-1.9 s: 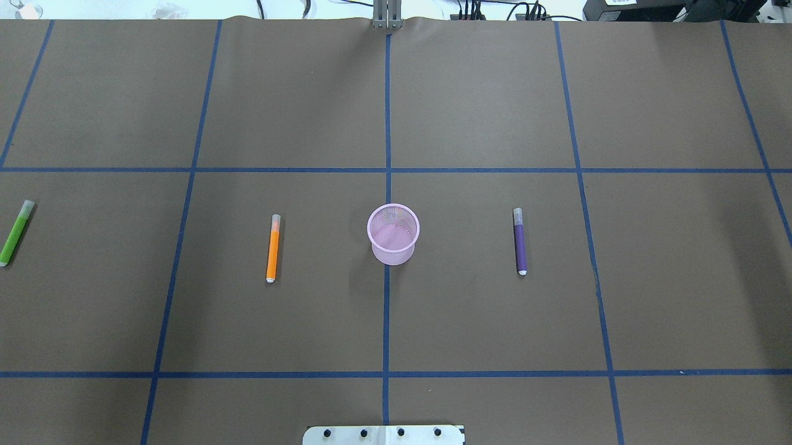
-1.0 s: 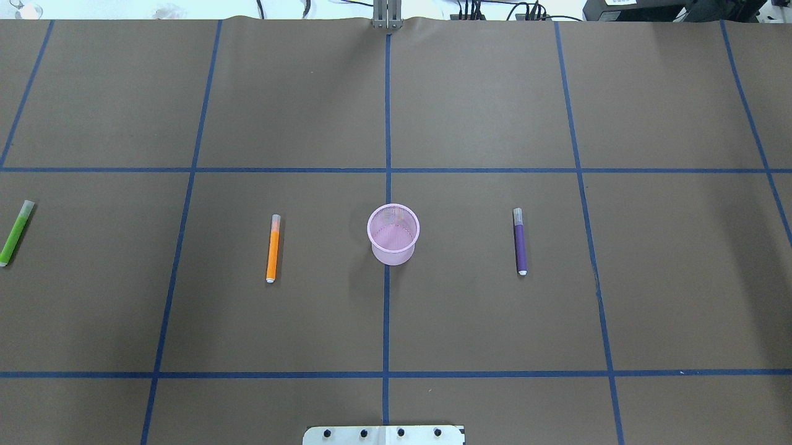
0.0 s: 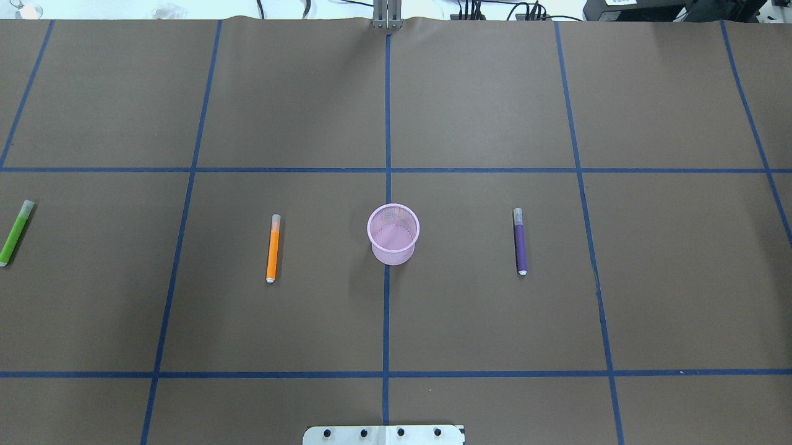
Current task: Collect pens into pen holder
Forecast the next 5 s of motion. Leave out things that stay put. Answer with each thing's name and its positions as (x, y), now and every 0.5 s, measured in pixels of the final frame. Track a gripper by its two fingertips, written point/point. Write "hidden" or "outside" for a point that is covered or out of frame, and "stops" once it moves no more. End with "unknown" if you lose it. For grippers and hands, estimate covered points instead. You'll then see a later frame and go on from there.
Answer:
yellow pen: hidden hidden hidden hidden hidden hidden hidden hidden (699, 137) (620, 136) (469, 160)
robot's right gripper: outside outside outside outside outside outside outside outside (736, 141)/(742, 137) (591, 113)/(597, 110) (441, 149)/(448, 146)

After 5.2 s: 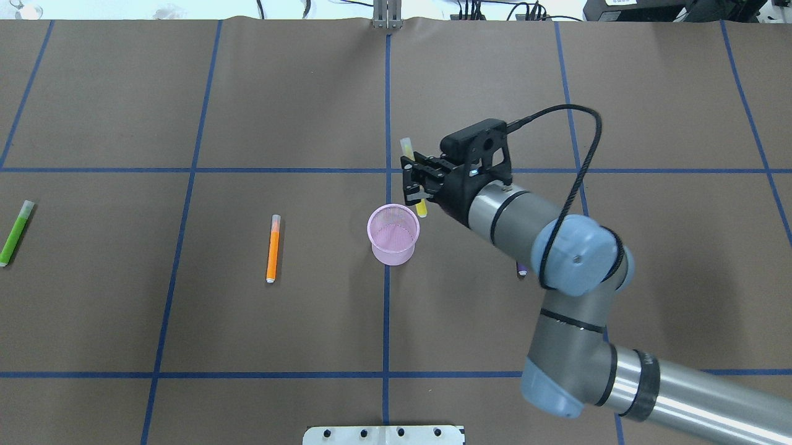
yellow pen: (413, 178) (392, 195) (391, 217) (391, 227) stops
robot's left gripper: outside outside outside outside outside outside outside/(20, 208) (0, 208)/(27, 217) (9, 213)/(32, 221) (18, 217)/(37, 223) (24, 219)/(35, 223)
robot's right gripper: (407, 160)/(415, 157) (381, 178)/(389, 175) (374, 184)/(391, 178) (362, 183)/(411, 166) (419, 144)/(469, 133) (527, 93)/(577, 89) (648, 68)/(697, 54) (681, 75)/(729, 59) (689, 79)/(736, 63) stops

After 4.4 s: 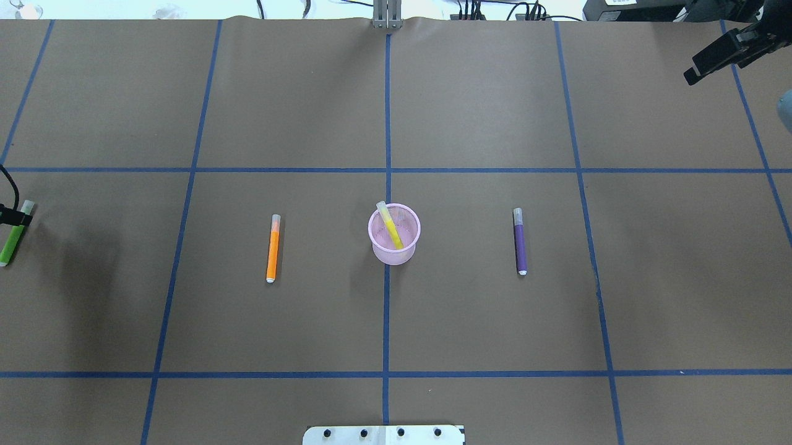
green pen: (16, 234) (16, 234) (16, 234) (16, 234) (14, 234) (27, 222) (62, 191) (101, 158) (155, 136) (306, 189) (395, 216)
robot's left gripper: (15, 216)/(36, 223) (22, 218)/(36, 223) (24, 219)/(35, 223) (23, 220)/(35, 224) (23, 220)/(35, 224) (29, 222)/(36, 225) (56, 201)/(62, 204) (127, 131)/(132, 136) (236, 116)/(241, 122) (364, 181)/(369, 187) (407, 198)/(413, 204)

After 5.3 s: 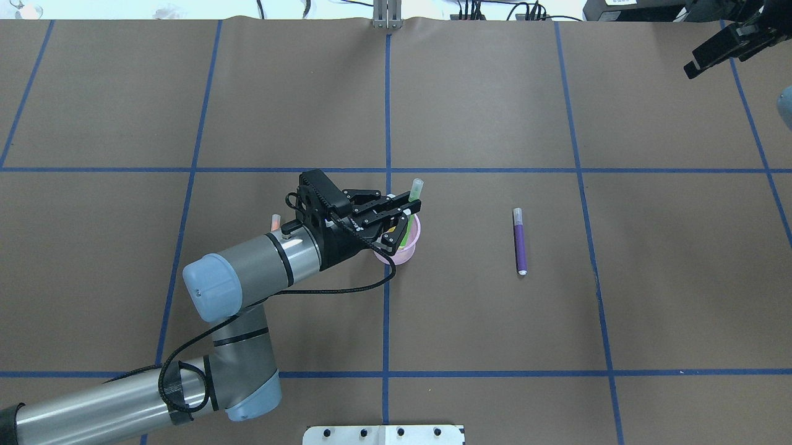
green pen: (410, 214) (403, 230) stops
purple pen: (520, 241) (520, 241) (520, 241) (520, 241) (520, 241) (520, 241) (520, 241) (520, 241) (522, 242) (518, 219) (504, 185)
robot's left gripper: (416, 196)/(422, 202) (406, 192)/(426, 211) (392, 175)/(428, 206) (331, 147)/(368, 176) (184, 110)/(224, 130) (63, 83)/(103, 107) (43, 76)/(83, 101) (42, 74)/(82, 100) (42, 75)/(82, 101) (40, 81)/(80, 106) (42, 85)/(82, 110)
robot's right gripper: (690, 73)/(738, 56) (689, 73)/(737, 56) (688, 73)/(736, 56) (681, 76)/(730, 63) (630, 96)/(681, 91) (547, 151)/(596, 155) (516, 207)/(562, 210) (511, 228)/(546, 228) (517, 234)/(533, 234) (515, 223)/(523, 223) (494, 167)/(504, 167)

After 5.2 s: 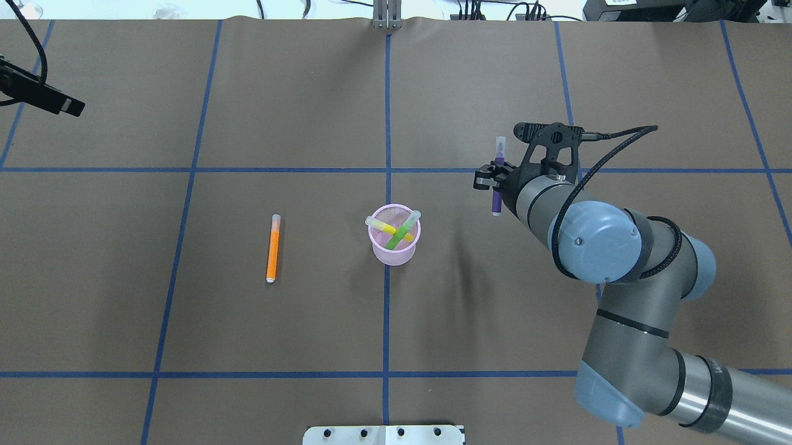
purple pen: (499, 177) (429, 175) (401, 184) (398, 194) hidden hidden hidden (397, 220) stops
robot's left gripper: (43, 86)/(83, 110) (46, 86)/(85, 110) (46, 87)/(85, 111) (46, 87)/(85, 111) (53, 92)/(92, 116) (110, 135)/(151, 151) (198, 182)/(244, 189) (246, 216)/(291, 221) (254, 228)/(293, 231) (268, 229)/(292, 232) (269, 231)/(290, 233)
robot's right gripper: (475, 161)/(485, 162) (425, 165)/(435, 167) (396, 178)/(406, 179) (389, 189)/(417, 191) (373, 183)/(425, 187) (416, 146)/(467, 153) (495, 98)/(549, 102) (552, 82)/(606, 82) (558, 82)/(611, 82) stops

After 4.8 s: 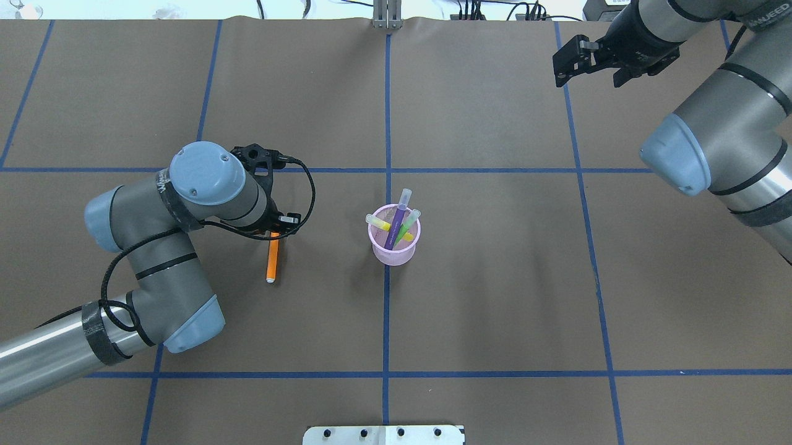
orange pen: (273, 248) (277, 243) (280, 237) (293, 220) (338, 192) (385, 200) (403, 213) (403, 208) (396, 215) (392, 220) (392, 220)
robot's left gripper: (270, 230)/(290, 232) (271, 231)/(289, 233) (276, 232)/(284, 233) (293, 201)/(301, 203) (344, 164)/(352, 166) (400, 186)/(408, 189) (409, 192)/(416, 196) (408, 185)/(415, 189) (404, 182)/(412, 186) (389, 177)/(419, 194) (374, 163)/(414, 184)
robot's right gripper: (559, 82)/(613, 82) (560, 82)/(613, 82) (559, 82)/(613, 82) (559, 82)/(613, 82) (561, 83)/(614, 83) (561, 83)/(614, 82) (561, 83)/(614, 82) (561, 83)/(615, 83) (561, 83)/(614, 82) (561, 83)/(614, 82) (578, 75)/(631, 72)

